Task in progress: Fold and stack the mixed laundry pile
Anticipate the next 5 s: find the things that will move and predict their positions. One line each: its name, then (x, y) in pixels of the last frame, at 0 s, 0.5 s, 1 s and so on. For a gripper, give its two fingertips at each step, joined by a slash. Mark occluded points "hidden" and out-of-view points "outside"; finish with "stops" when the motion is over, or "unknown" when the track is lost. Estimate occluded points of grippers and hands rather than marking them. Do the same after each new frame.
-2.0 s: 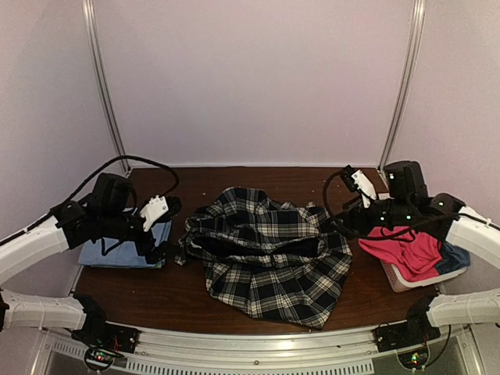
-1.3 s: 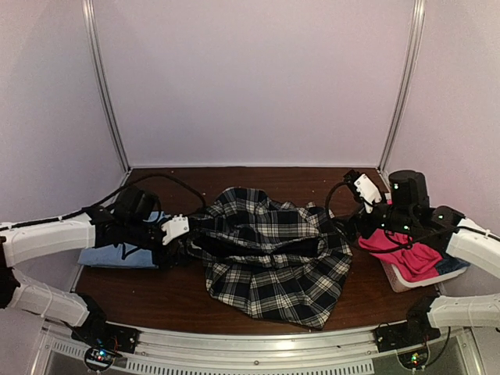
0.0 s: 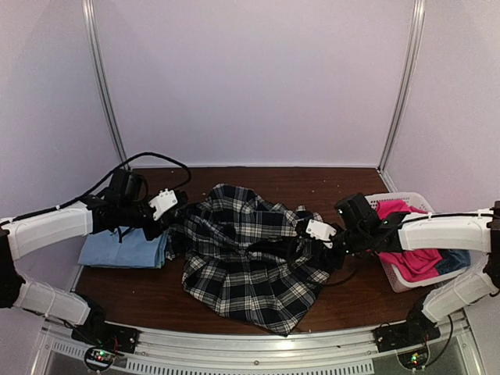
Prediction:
black and white plaid skirt: (252, 256) (251, 256) (249, 239) (242, 133) (245, 196) (254, 177) (249, 188) (257, 183) (258, 197) (255, 229) (265, 233)
robot's left gripper: (175, 220)/(175, 221) (174, 219)/(175, 220) (169, 179)/(169, 180) (164, 74)/(164, 74) (174, 106)/(175, 106) (181, 117)/(182, 117) (200, 123)/(200, 123) (170, 108)/(170, 108) (165, 139)/(166, 139) (166, 136)/(166, 136) (206, 180)/(213, 181)
robot's right gripper: (306, 265)/(313, 243) (292, 254)/(296, 240) (307, 182)/(308, 182) (336, 87)/(336, 87) (333, 114)/(334, 114) (328, 104)/(328, 104) (310, 113)/(310, 113) (325, 98)/(325, 98) (317, 131)/(317, 131) (326, 148)/(327, 147) (319, 207)/(319, 207)

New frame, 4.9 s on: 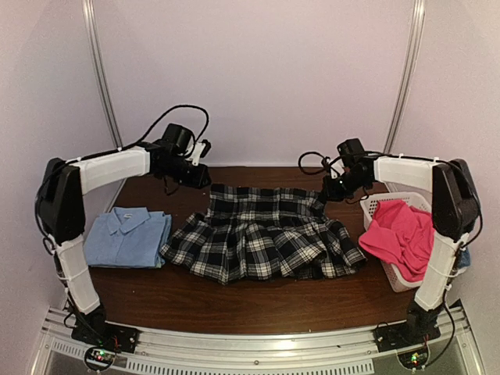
black and white plaid skirt: (264, 234) (268, 229) (269, 235) (255, 245) (241, 252) (243, 255) (245, 257) (245, 257) (245, 257) (246, 258) (248, 265)
robot's left gripper: (205, 181)/(210, 182) (201, 165)/(219, 168) (209, 222)/(223, 226) (212, 179)/(228, 184) (221, 185)/(238, 196) (211, 234)/(227, 244) (210, 203)/(226, 212) (211, 169)/(229, 175) (204, 172)/(222, 176) (195, 170)/(214, 173) (170, 166)/(191, 170)
robot's right gripper: (320, 196)/(320, 196) (322, 184)/(322, 184) (329, 202)/(329, 202) (312, 245)/(318, 246) (295, 217)/(305, 217) (296, 271)/(302, 271) (303, 214)/(316, 215) (303, 190)/(319, 192) (303, 199)/(305, 199) (285, 176)/(285, 176) (275, 261)/(276, 261)

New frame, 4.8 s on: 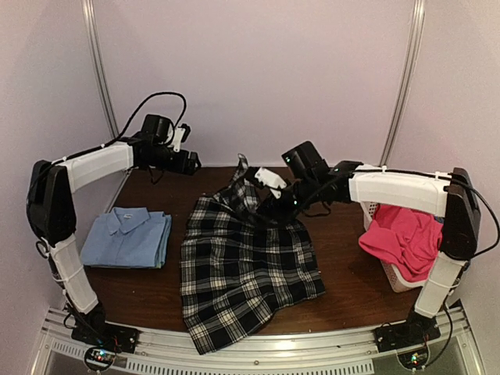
black and white plaid skirt: (246, 260) (251, 271) (252, 274) (252, 274) (253, 272) (254, 267) (256, 274) (254, 273) (251, 241) (244, 224) (237, 233)
robot's left gripper: (180, 163)/(200, 167) (179, 181)/(198, 188) (175, 219)/(196, 218) (174, 209)/(192, 217) (199, 209)/(207, 234) (212, 210)/(212, 210) (215, 198)/(215, 198) (214, 290)/(214, 290) (213, 202)/(213, 202) (189, 198)/(189, 198) (188, 243)/(189, 245)
robot's right gripper: (259, 212)/(259, 211) (282, 252)/(282, 252) (286, 238)/(286, 237) (289, 236)/(289, 236) (293, 231)/(293, 230) (298, 214)/(298, 213) (312, 200)/(312, 200) (302, 271)/(302, 270) (291, 217)/(292, 217) (286, 219)/(286, 219) (271, 270)/(271, 270)

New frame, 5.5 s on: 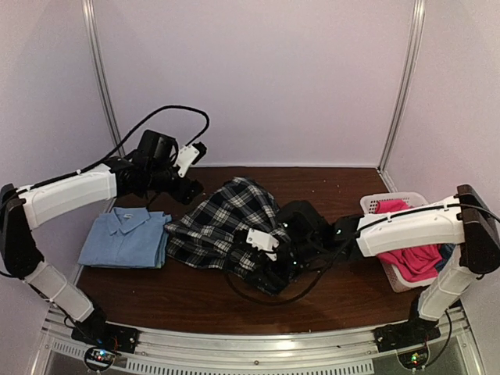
black and white plaid skirt: (237, 234) (240, 237) (249, 241) (255, 247) (255, 249) (254, 249) (253, 249) (253, 253) (252, 267) (256, 267) (248, 259)
robot's left gripper: (184, 176)/(202, 191) (188, 223)/(202, 230) (207, 230)/(213, 232) (206, 189)/(221, 201) (225, 258)/(226, 289) (233, 280)/(219, 309) (248, 281)/(234, 302) (243, 292)/(243, 293) (228, 298)/(228, 300) (230, 259)/(230, 260) (234, 224)/(235, 226)
robot's right gripper: (245, 281)/(251, 261) (280, 216)/(287, 210) (281, 272)/(288, 267) (274, 210)/(282, 206) (253, 237)/(259, 235) (252, 246)/(257, 244) (252, 250)/(257, 248) (253, 254)/(258, 252) (256, 208)/(262, 206) (248, 246)/(251, 244) (248, 246)/(252, 243)

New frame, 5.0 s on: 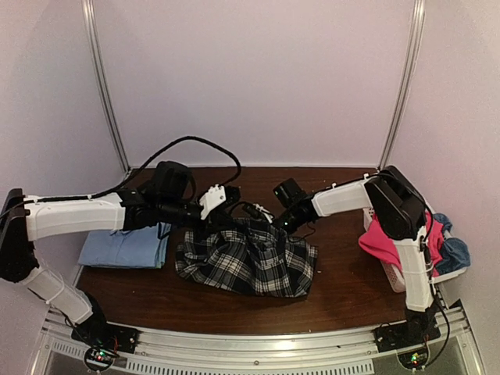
black and white plaid skirt: (248, 259) (247, 246) (245, 239) (244, 241) (244, 252) (241, 250) (235, 245) (240, 244) (247, 246) stops
robot's left gripper: (234, 223)/(235, 225) (238, 209)/(238, 210) (233, 224)/(233, 224) (217, 195)/(227, 199) (210, 225)/(225, 228) (222, 236)/(227, 237) (217, 236)/(218, 236) (222, 235)/(223, 235) (187, 199)/(214, 205) (165, 249)/(189, 241) (175, 268)/(197, 256)
robot's right gripper: (247, 248)/(251, 246) (283, 177)/(290, 178) (279, 207)/(291, 202) (268, 225)/(275, 222) (275, 239)/(280, 239) (274, 234)/(278, 235) (270, 235)/(271, 235) (277, 236)/(278, 236) (297, 205)/(318, 204) (308, 224)/(328, 226) (273, 220)/(282, 220)

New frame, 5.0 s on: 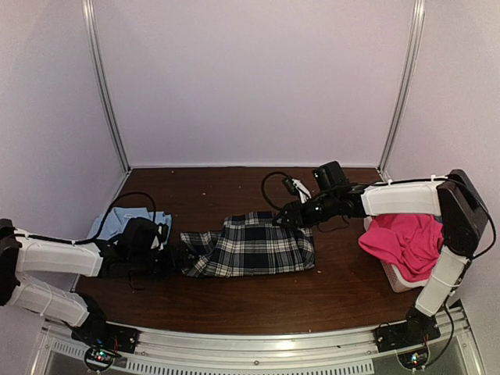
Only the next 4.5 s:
black and white plaid skirt: (248, 246) (248, 247) (252, 246) (253, 243) (253, 243) (253, 241) (248, 238) (198, 217) (150, 207) (129, 219)
robot's left gripper: (176, 268)/(198, 256) (199, 262)/(216, 249) (212, 250)/(226, 239) (217, 246)/(218, 245) (216, 247)/(218, 246) (217, 247)/(218, 246) (219, 245)/(220, 244) (187, 219)/(188, 219) (109, 205)/(111, 205) (92, 214)/(94, 215)
robot's right gripper: (272, 223)/(281, 223) (260, 239)/(267, 237) (259, 241)/(266, 238) (263, 228)/(281, 225) (290, 247)/(311, 254) (291, 236)/(303, 251) (279, 239)/(287, 245) (248, 224)/(249, 224) (176, 210)/(178, 211) (156, 225)/(158, 225)

